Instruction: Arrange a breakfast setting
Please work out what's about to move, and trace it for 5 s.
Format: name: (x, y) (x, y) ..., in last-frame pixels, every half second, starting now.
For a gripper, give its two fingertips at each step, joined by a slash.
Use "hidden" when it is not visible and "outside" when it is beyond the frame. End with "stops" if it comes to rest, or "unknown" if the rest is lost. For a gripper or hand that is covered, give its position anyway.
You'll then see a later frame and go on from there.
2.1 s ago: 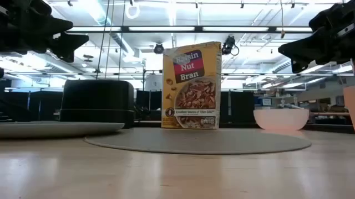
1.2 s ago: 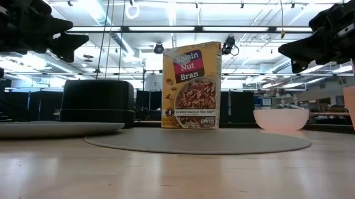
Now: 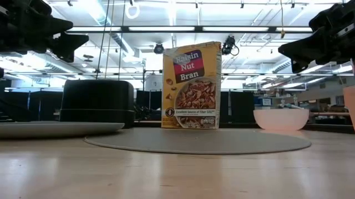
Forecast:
robot's left gripper: (88, 39)/(72, 26) (89, 36)/(73, 22) (88, 13)/outside (113, 17)/(109, 4) (122, 21)/(119, 9) (122, 21)/(119, 6) (122, 24)/(120, 4) (122, 17)/outside stops
robot's right gripper: (280, 49)/(278, 51) (280, 49)/(278, 51) (280, 49)/(278, 51) (279, 46)/(277, 48) (276, 23)/(275, 25) outside/(267, 2) outside outside outside/(354, 16) outside outside/(352, 46)

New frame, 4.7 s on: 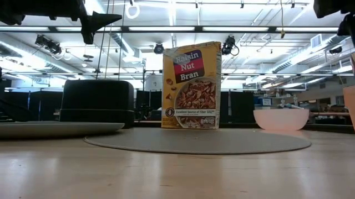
amber faceted cup: (354, 83) (354, 83) (354, 83) (340, 84) (327, 86) (315, 91) (307, 101) (312, 103) stops
black spoon: hidden hidden hidden hidden hidden (321, 72) (311, 84) (316, 87) (321, 87) stops
robot's left gripper: (122, 16)/outside (122, 16)/outside (122, 16)/outside (122, 16)/outside (122, 15)/outside (122, 7)/outside outside outside outside (120, 1)/outside outside
robot's right gripper: outside outside/(347, 52) outside/(347, 63) outside (332, 58)/(331, 58) (312, 71)/(313, 71) (311, 84)/(312, 84) (323, 83)/(324, 83) (319, 80)/(327, 79) (300, 53)/(307, 53) (270, 61)/(274, 62)

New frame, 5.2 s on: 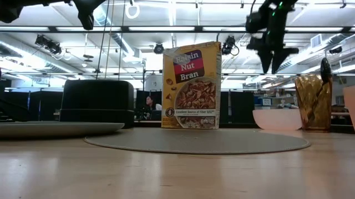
pale pink bowl: (280, 119) (280, 119) (280, 119) (281, 118) (275, 93) (266, 66) (252, 38) (222, 43) (184, 76) (196, 104) (198, 112)
robot's right gripper: (265, 74)/(272, 75) (249, 105)/(259, 105) (249, 120)/(257, 120) (252, 117)/(253, 117) (251, 87)/(251, 87) (245, 53)/(245, 53) (241, 12)/(241, 12) (223, 35)/(223, 35) (206, 77)/(205, 77) (220, 105)/(219, 105) (226, 112)/(222, 112)

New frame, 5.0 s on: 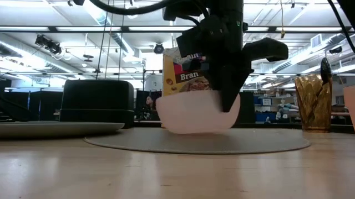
grey plate: (49, 129) (49, 129) (49, 129) (49, 129) (48, 127) (52, 123) (58, 113) (63, 102) (65, 101) (68, 103) (68, 119)
robot's left gripper: outside outside (73, 48)/(67, 27) (66, 113)/(68, 108) (61, 137)/(63, 137) (61, 133)/(61, 133) (39, 92)/(38, 91) outside outside outside outside
robot's right gripper: (226, 112)/(222, 112) (213, 87)/(203, 86) outside outside outside outside outside outside outside outside outside

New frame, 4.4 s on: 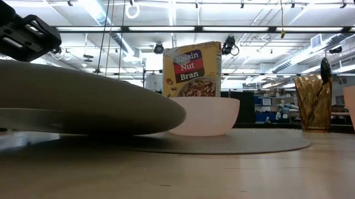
grey plate: (68, 99) (68, 115) (68, 131) (68, 141) stops
robot's right gripper: outside/(251, 1) outside outside outside outside outside outside outside outside outside outside

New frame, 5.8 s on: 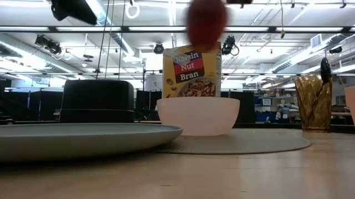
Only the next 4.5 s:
red apple: (206, 23) (177, 35) (148, 47) (154, 85) (149, 108) (152, 112) stops
robot's left gripper: (97, 23)/(97, 19) (99, 36)/(99, 35) (103, 40)/(103, 40) (103, 41)/(104, 41) (106, 39)/(108, 39) (108, 17)/(110, 15) outside outside outside outside
robot's right gripper: outside (167, 7)/(168, 8) (151, 28)/(152, 29) (155, 66)/(156, 66) (153, 90)/(153, 91) (153, 93)/(154, 93) (154, 95)/(155, 95) (153, 95)/(157, 95) (146, 68)/(153, 72) (160, 20)/(165, 25)

